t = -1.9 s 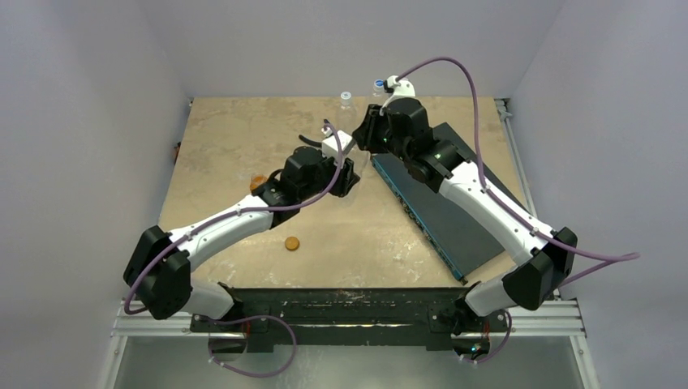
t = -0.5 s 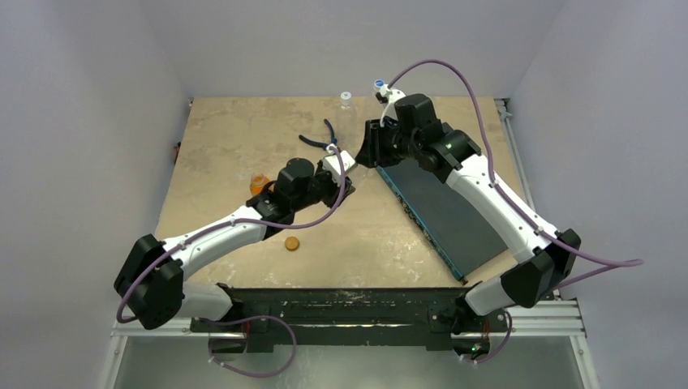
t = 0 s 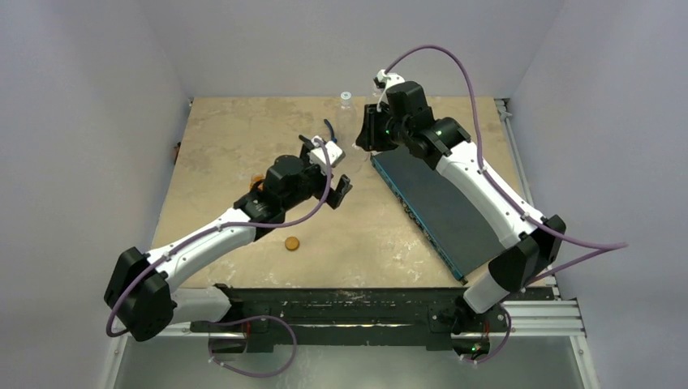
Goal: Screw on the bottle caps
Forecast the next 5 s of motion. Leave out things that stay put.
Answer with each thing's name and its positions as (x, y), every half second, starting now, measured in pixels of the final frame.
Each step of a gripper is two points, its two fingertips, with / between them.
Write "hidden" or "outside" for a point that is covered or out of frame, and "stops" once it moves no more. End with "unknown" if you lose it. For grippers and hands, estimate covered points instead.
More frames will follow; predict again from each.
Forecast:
clear bottle with blue cap: (363, 149) (398, 115) (410, 105) stops
robot's left gripper: (327, 163)/(350, 184) (299, 151)/(327, 167) (297, 150)/(325, 167) (297, 150)/(326, 168) (298, 151)/(327, 168) (298, 151)/(327, 168) (299, 152)/(327, 168) (299, 152)/(327, 169) (299, 152)/(327, 169) (299, 151)/(327, 167) (272, 149)/(307, 156)
robot's right gripper: (360, 140)/(370, 139) (398, 91)/(409, 91) (410, 85)/(420, 85) (406, 92)/(415, 91) (408, 91)/(418, 90) (406, 92)/(419, 91) (405, 92)/(421, 91) (404, 92)/(421, 91) (403, 93)/(422, 91) (402, 93)/(423, 91) (406, 96)/(433, 97)

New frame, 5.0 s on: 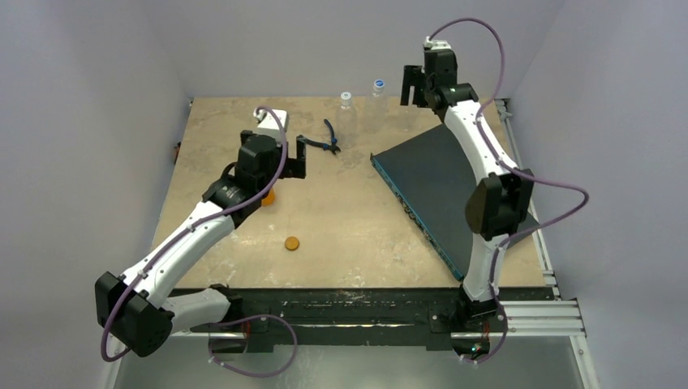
orange bottle: (261, 190) (261, 190) (261, 190) (271, 180) (286, 169) (331, 149) (338, 149) (338, 143) (330, 139) (324, 134) (316, 128)
robot's left gripper: (266, 151)/(302, 156) (238, 178)/(271, 173) (244, 190)/(273, 183) (250, 201)/(275, 193) (280, 164)/(294, 165) (326, 154)/(333, 161) (334, 162)/(339, 166) (332, 153)/(339, 157) (322, 147)/(333, 153) (324, 140)/(336, 146) (319, 139)/(330, 144)
robot's right gripper: (407, 97)/(434, 99) (377, 153)/(407, 152) (339, 185)/(366, 178) (334, 187)/(360, 180) (334, 189)/(359, 181) (345, 173)/(366, 159) (337, 178)/(355, 163) (335, 170)/(350, 158) (327, 166)/(340, 157) (319, 161)/(331, 155) (316, 166)/(335, 158)

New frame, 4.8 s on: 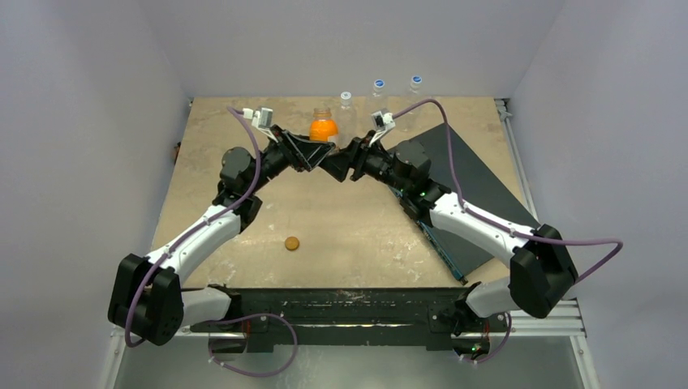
orange bottle: (324, 131) (298, 120) (286, 118) (281, 115) (281, 115) (291, 120) (317, 147) (332, 169) (335, 172) (336, 175) (337, 181)
orange bottle cap: (291, 244) (291, 244) (291, 244) hidden hidden hidden hidden (367, 159) (361, 162) (353, 164) (353, 168)
robot's left gripper: (324, 139)/(334, 144) (290, 129)/(308, 134) (276, 125)/(296, 130) (271, 122)/(292, 127) (270, 123)/(291, 127) (280, 128)/(299, 134) (310, 148)/(322, 161) (329, 166)/(336, 185) (332, 168)/(338, 189) (333, 171)/(338, 191) (335, 178)/(340, 197)
robot's right gripper: (317, 160)/(330, 154) (316, 195)/(338, 186) (289, 246)/(306, 232) (285, 247)/(300, 233) (283, 249)/(296, 235) (304, 239)/(314, 231) (364, 165)/(375, 163) (363, 159)/(366, 158) (359, 161)/(361, 160) (352, 162)/(356, 160) (351, 170)/(355, 166)

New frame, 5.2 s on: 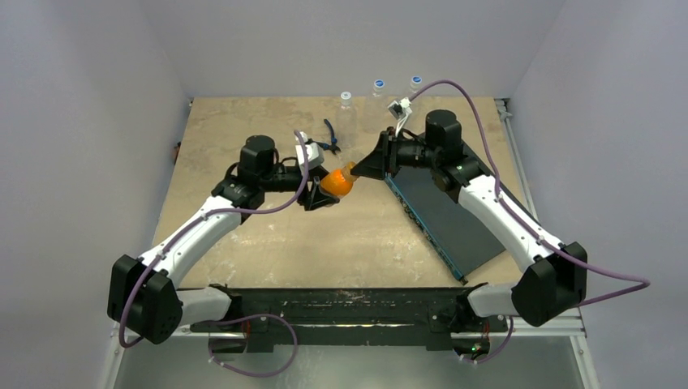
orange bottle: (338, 183) (339, 182) (340, 180) (342, 181) (344, 180) (344, 186) (345, 201) (343, 211) (342, 208) (341, 198) (340, 188)
orange bottle cap: (353, 170) (352, 168) (350, 166) (353, 167) (354, 165) (355, 173) (358, 190) (357, 199) (355, 197) (351, 188) (348, 179)
robot's left gripper: (335, 180)/(340, 198) (338, 182)/(342, 199) (332, 174)/(343, 191) (330, 178)/(344, 194) (339, 174)/(354, 189) (342, 177)/(353, 194) (346, 198)/(347, 219) (344, 207)/(344, 227) (343, 206)/(344, 226) (335, 184)/(344, 203) (326, 183)/(339, 201)
robot's right gripper: (351, 172)/(355, 168) (349, 174)/(354, 168) (345, 165)/(353, 163) (345, 170)/(355, 172) (333, 158)/(360, 162) (351, 156)/(378, 148) (355, 185)/(368, 166) (353, 204)/(363, 185) (353, 201)/(358, 192) (343, 179)/(351, 173) (336, 179)/(350, 178)

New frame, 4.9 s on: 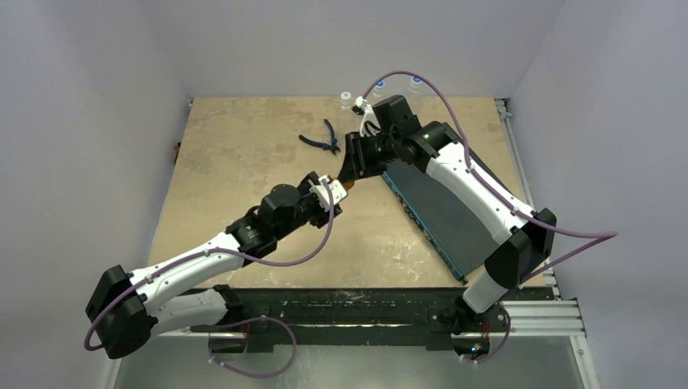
orange bottle: (340, 189) (341, 178) (345, 205) (346, 216) (345, 217) (343, 212) (342, 203) (342, 190) (347, 210) (347, 222) (346, 227)
orange bottle cap: (348, 181) (350, 167) (356, 192) (357, 202) (356, 203) (353, 198) (352, 191) (351, 180) (356, 196) (357, 207) (355, 212)
robot's left gripper: (326, 183)/(339, 202) (331, 167)/(343, 186) (348, 203)/(348, 223) (348, 212)/(346, 231) (348, 213)/(345, 232) (346, 210)/(346, 229) (337, 195)/(347, 214) (335, 178)/(347, 196) (347, 205)/(349, 224) (350, 223)/(347, 241) (350, 224)/(346, 241)
robot's right gripper: (338, 180)/(349, 179) (337, 154)/(366, 148) (359, 188)/(376, 169) (355, 206)/(364, 188) (352, 209)/(358, 194) (351, 204)/(356, 195) (345, 191)/(354, 187) (330, 180)/(358, 179) (360, 175)/(383, 159) (356, 214)/(367, 195) (351, 216)/(358, 204)

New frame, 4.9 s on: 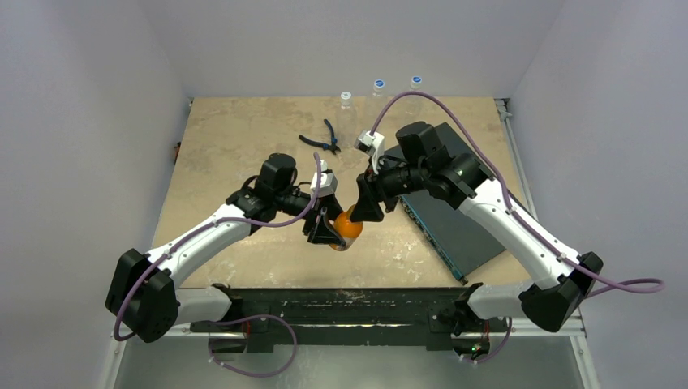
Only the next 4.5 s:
orange bottle: (346, 228) (347, 220) (348, 205) (346, 191) (346, 190) (343, 180) (345, 167) stops
orange bottle cap: (355, 213) (356, 205) (357, 193) (358, 179) (357, 179) (353, 169) hidden hidden hidden hidden
robot's left gripper: (350, 224)/(346, 241) (348, 215)/(348, 233) (340, 197)/(350, 216) (341, 181)/(352, 200) (342, 182)/(352, 201) (318, 166)/(343, 189) (284, 155)/(316, 169) (284, 156)/(316, 168) (289, 155)/(321, 167) (285, 145)/(320, 153)
robot's right gripper: (351, 217)/(359, 203) (350, 209)/(356, 200) (345, 188)/(354, 184) (343, 185)/(365, 179) (349, 182)/(361, 179) (347, 169)/(360, 167) (346, 164)/(359, 161) (344, 160)/(356, 156) (337, 160)/(358, 154) (331, 150)/(362, 143)

